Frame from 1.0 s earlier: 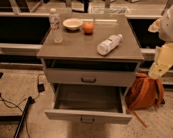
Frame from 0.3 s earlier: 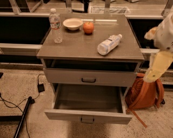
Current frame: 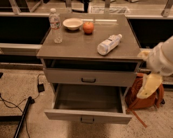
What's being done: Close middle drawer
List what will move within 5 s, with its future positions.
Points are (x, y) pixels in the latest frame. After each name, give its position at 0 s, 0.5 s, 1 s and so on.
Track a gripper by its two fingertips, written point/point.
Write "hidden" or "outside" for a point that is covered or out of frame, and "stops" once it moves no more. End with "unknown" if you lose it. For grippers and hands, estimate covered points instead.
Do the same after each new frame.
robot gripper: (138, 56)/(139, 96) (132, 67)/(136, 107) (126, 80)/(130, 112) (120, 94)/(124, 116) (115, 107)/(118, 116) (114, 109)/(116, 114) (110, 116)/(111, 119) (108, 125)/(109, 128) (107, 127)/(108, 130) stops

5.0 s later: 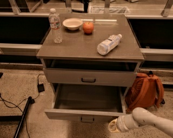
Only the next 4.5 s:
gray drawer with black handle: (88, 104) (88, 103) (88, 102) (88, 99) (89, 97) (89, 94) (89, 91) (89, 88) (89, 86) (89, 86)
robot gripper: (109, 127)/(109, 129) (107, 125)/(108, 127) (104, 123)/(105, 125) (101, 119)/(102, 121) (99, 115)/(99, 116) (97, 110)/(97, 111) (96, 104)/(96, 106) (96, 100)/(96, 102) (97, 98)/(96, 100) (96, 98)/(96, 100)

